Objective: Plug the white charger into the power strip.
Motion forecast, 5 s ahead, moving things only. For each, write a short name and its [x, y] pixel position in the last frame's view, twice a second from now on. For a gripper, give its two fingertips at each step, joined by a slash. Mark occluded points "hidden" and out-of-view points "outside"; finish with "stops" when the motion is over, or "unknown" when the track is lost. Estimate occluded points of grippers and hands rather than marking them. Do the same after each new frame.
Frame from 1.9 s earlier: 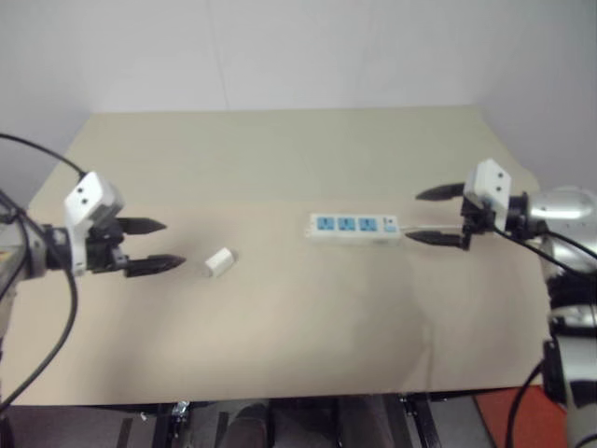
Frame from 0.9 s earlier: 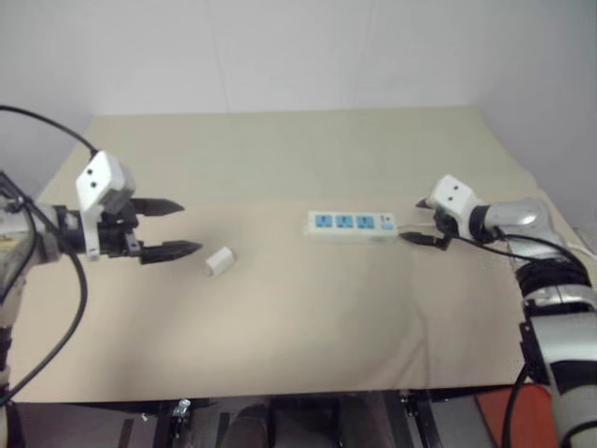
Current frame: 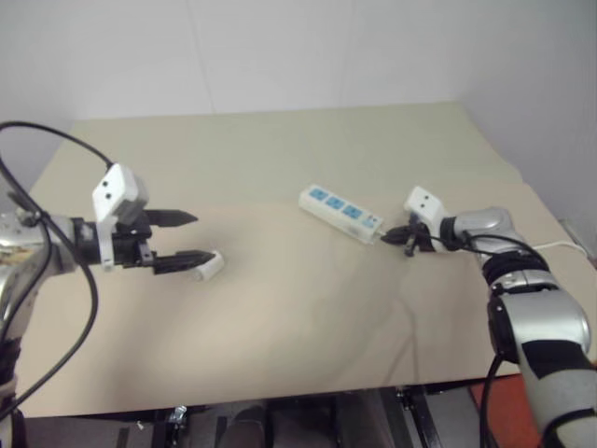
white power strip with blue sockets: [341, 214] [354, 223] [347, 241] [344, 242] [342, 243] [340, 242] [334, 240] [331, 240] [328, 244] [319, 261] [312, 280]
left gripper: [215, 256]/[198, 219] [220, 259]/[202, 223] [224, 259]/[206, 223] [227, 256]/[209, 220] [229, 256]/[214, 220] [230, 258]/[216, 220] [230, 258]/[216, 220] [230, 258]/[216, 220] [230, 257]/[216, 220] [227, 255]/[213, 218] [222, 253]/[209, 222]
right gripper: [380, 239]/[385, 232] [390, 252]/[396, 246] [372, 278]/[383, 267] [371, 259]/[393, 244] [359, 258]/[382, 239] [347, 261]/[368, 239] [342, 260]/[361, 237] [338, 262]/[357, 238] [337, 266]/[354, 240] [337, 281]/[345, 249] [336, 297]/[337, 261]

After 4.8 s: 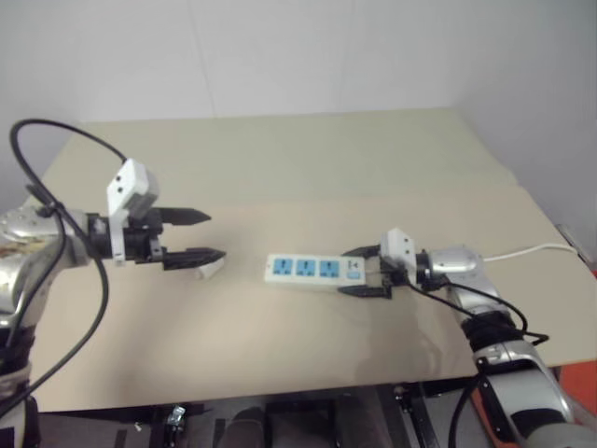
white power strip with blue sockets: [314, 271] [311, 284] [309, 290] [310, 292] [307, 293] [305, 293] [305, 293] [304, 293] [293, 291] [275, 291] [275, 291]
white charger: [209, 266] [209, 266] [209, 266] [209, 266] [209, 266] [209, 266] [209, 266] [220, 255] [268, 223] [292, 254] [295, 278]
left gripper: [226, 254]/[212, 217] [220, 253]/[210, 231] [218, 254]/[211, 244] [218, 261]/[202, 246] [218, 264]/[197, 249] [228, 273]/[201, 255] [228, 272]/[201, 256] [234, 257]/[218, 245] [282, 222]/[273, 209] [307, 256]/[300, 238] [308, 284]/[303, 268]
right gripper: [338, 289]/[340, 255] [335, 301]/[336, 266] [334, 309]/[334, 272] [335, 313]/[335, 276] [331, 315]/[333, 277] [328, 315]/[332, 279] [327, 315]/[332, 279] [326, 315]/[331, 278] [317, 311]/[320, 274] [301, 306]/[300, 270] [300, 306]/[301, 270]

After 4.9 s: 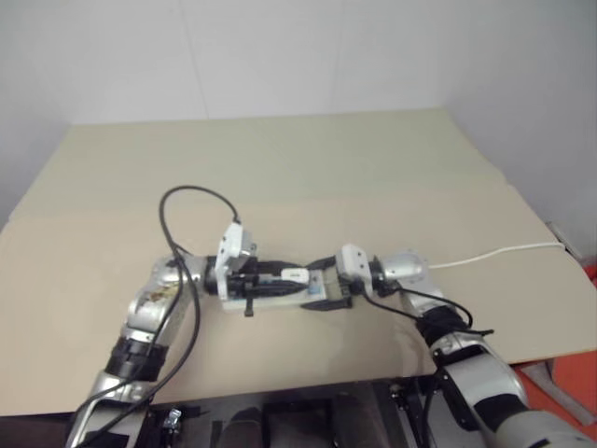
white power strip with blue sockets: [275, 291] [275, 291] [275, 291] [275, 291] [274, 291] [272, 293] [272, 293] [272, 293] [275, 294] [275, 294] [289, 283]
left gripper: [308, 286]/[304, 269] [307, 281]/[301, 264] [306, 280]/[302, 264] [305, 285]/[299, 269] [302, 288]/[298, 272] [299, 292]/[295, 274] [300, 293]/[295, 275] [299, 293]/[295, 275] [286, 313]/[284, 275] [270, 320]/[269, 280] [234, 304]/[230, 260]
right gripper: [299, 306]/[300, 270] [300, 306]/[301, 270] [300, 306]/[301, 270] [300, 305]/[300, 270] [299, 306]/[299, 271] [297, 308]/[298, 272] [297, 308]/[298, 272] [298, 309]/[298, 273] [299, 310]/[299, 274] [299, 312]/[299, 273] [344, 289]/[348, 248]

